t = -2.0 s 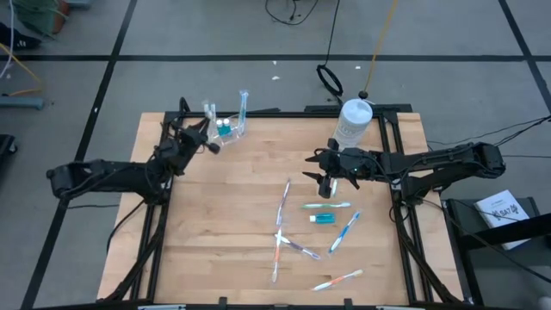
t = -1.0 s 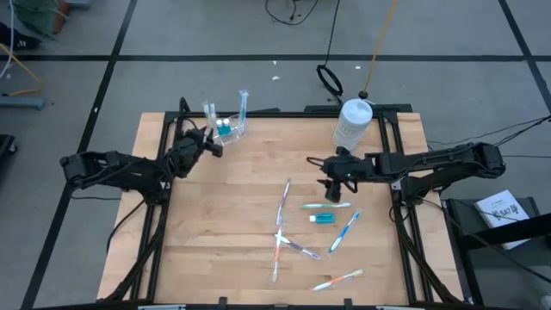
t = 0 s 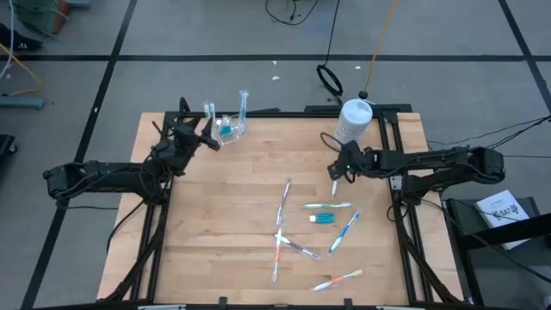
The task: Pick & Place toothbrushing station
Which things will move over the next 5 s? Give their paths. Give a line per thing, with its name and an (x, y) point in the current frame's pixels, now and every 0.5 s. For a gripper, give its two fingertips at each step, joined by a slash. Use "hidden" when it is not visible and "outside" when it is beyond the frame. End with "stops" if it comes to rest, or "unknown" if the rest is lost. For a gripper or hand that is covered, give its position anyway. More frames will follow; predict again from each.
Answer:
green toothbrush: (336, 177) (336, 177) (339, 178) (319, 177) (300, 181) (287, 181) (285, 180) (286, 176) hidden hidden hidden
robot's left gripper: (203, 113)/(213, 117) (201, 109)/(211, 113) (200, 108)/(209, 111) (221, 120)/(227, 128) (255, 151)/(256, 161) (284, 173)/(284, 184) (287, 177)/(287, 183) (284, 177)/(284, 178) (254, 130)/(255, 131) (235, 118)/(235, 119) (234, 120)/(239, 124)
robot's right gripper: (334, 161)/(343, 158) (335, 165)/(341, 162) (336, 167)/(336, 167) (310, 168)/(310, 168) (296, 175)/(296, 175) (280, 178)/(280, 178) (280, 177)/(280, 177) (282, 178)/(283, 173) (288, 172)/(291, 164) stops

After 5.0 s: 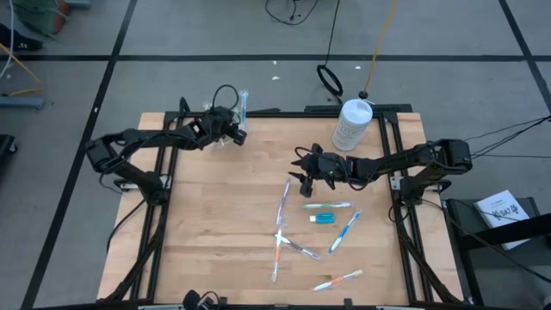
purple toothbrush: (283, 202) (283, 202) (283, 202) (283, 202) (283, 202) (283, 202) (283, 202) (280, 202) (268, 195) (251, 174) (236, 155)
robot's left gripper: (234, 120)/(239, 124) (228, 104)/(236, 109) (244, 121)/(250, 128) (264, 182)/(265, 191) (282, 192)/(283, 201) (286, 205)/(281, 213) (285, 202)/(278, 208) (282, 207)/(277, 211) (275, 206)/(275, 206) (256, 168)/(256, 168) (221, 120)/(221, 121)
robot's right gripper: (288, 172)/(291, 163) (288, 172)/(291, 163) (288, 174)/(290, 166) (291, 179)/(292, 171) (298, 183)/(299, 175) stops

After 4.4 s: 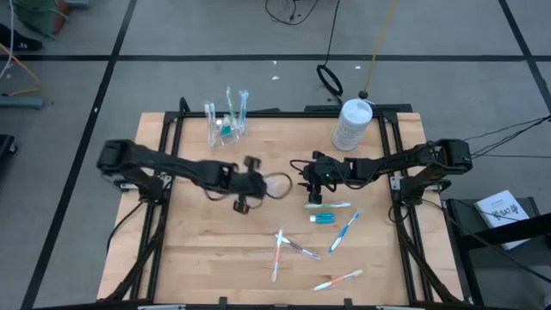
purple toothbrush: (254, 178) (239, 159) (224, 139) (213, 124) stops
green toothbrush: (326, 205) (326, 205) (326, 205) (326, 205) (326, 205) (326, 205) (326, 205) (329, 205) (336, 204) (342, 203) (343, 203)
robot's left gripper: (261, 184)/(261, 184) (227, 131)/(227, 131) (207, 117)/(207, 117) (212, 127)/(213, 128) (205, 129)/(211, 132) (207, 127)/(215, 131) (205, 123)/(213, 127) (209, 122)/(216, 128) (207, 120)/(214, 126) (208, 121)/(215, 127) (213, 129)/(219, 134)
robot's right gripper: (297, 183)/(298, 174) (297, 183)/(298, 174) (293, 181)/(294, 172) (293, 181)/(294, 172) (294, 181)/(295, 172) (294, 181)/(295, 172) (295, 182)/(296, 173) (298, 189)/(298, 181) (319, 204)/(319, 196) (337, 205)/(338, 198) (348, 205)/(349, 196)

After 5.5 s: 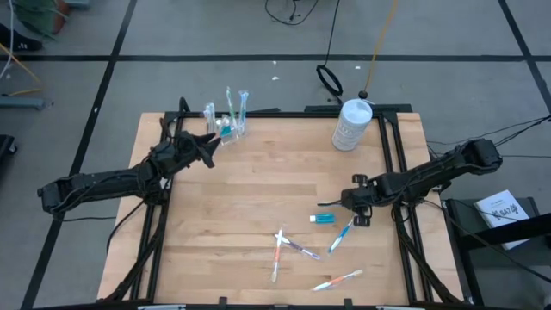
green toothbrush: (342, 203) (298, 201) (269, 214) (275, 177) (277, 175) (279, 173) (275, 162) (260, 122) (251, 106) (248, 102) (246, 97)
robot's left gripper: (216, 134)/(221, 138) (218, 133)/(222, 137) (233, 152)/(232, 158) (260, 166)/(262, 172) (279, 172)/(282, 178) (280, 175)/(281, 177) (276, 164)/(277, 166) (261, 124)/(262, 126) (253, 105)/(254, 106) (247, 94)/(249, 94) (247, 96)/(249, 97)
robot's right gripper: (350, 201)/(350, 200) (301, 192)/(301, 191) (268, 205)/(268, 204) (278, 171)/(278, 170) (279, 170)/(279, 169) (280, 171)/(279, 170) (281, 171)/(281, 167) (285, 171)/(286, 166) (288, 174)/(289, 168) (288, 173)/(289, 167) (282, 186)/(282, 180)

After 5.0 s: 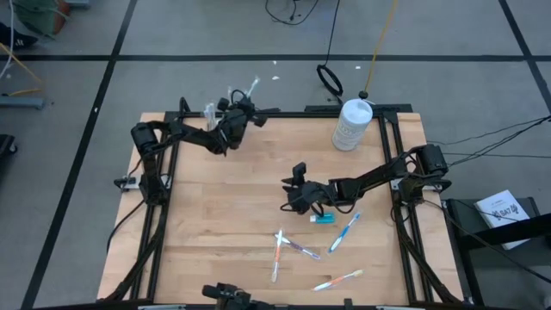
green toothbrush: (246, 97) (246, 102) (244, 104) (242, 100) (241, 95) (240, 96) (237, 105) (237, 109) stops
robot's left gripper: (247, 96)/(249, 97) (245, 101)/(247, 102) (242, 100)/(246, 102) (245, 98)/(246, 98) (241, 93)/(241, 93) (241, 93)/(241, 93) (239, 101)/(239, 101) (242, 111)/(242, 111) (234, 112)/(235, 113) stops

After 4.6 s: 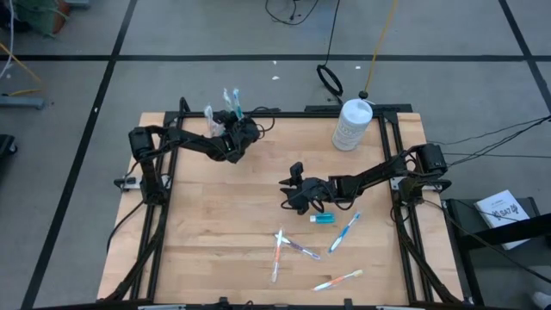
orange toothbrush: (277, 255) (277, 255) (277, 255) (277, 255) (277, 255) (277, 255) (277, 255) (275, 253) (264, 245) (254, 222) (240, 183)
purple toothbrush: (298, 247) (298, 247) (298, 247) (298, 247) (298, 247) (298, 247) (297, 247) (294, 244) (288, 236) (284, 232) (284, 232)
robot's left gripper: (233, 111)/(234, 112) (233, 111)/(234, 112) (236, 112)/(244, 116) (239, 104)/(248, 109) (261, 144)/(266, 152) (273, 209)/(271, 220) (282, 255)/(274, 263) (277, 254)/(276, 256) (272, 250)/(272, 250) (263, 229)/(263, 229) (247, 182)/(247, 182)
robot's right gripper: (280, 188)/(279, 182) (280, 188)/(279, 182) (280, 188)/(279, 182) (279, 204)/(277, 198) (278, 208)/(277, 202) (281, 228)/(280, 221) (295, 249)/(293, 243) (297, 248)/(294, 242) (290, 245)/(287, 239) (303, 239)/(300, 232) (313, 236)/(311, 229)

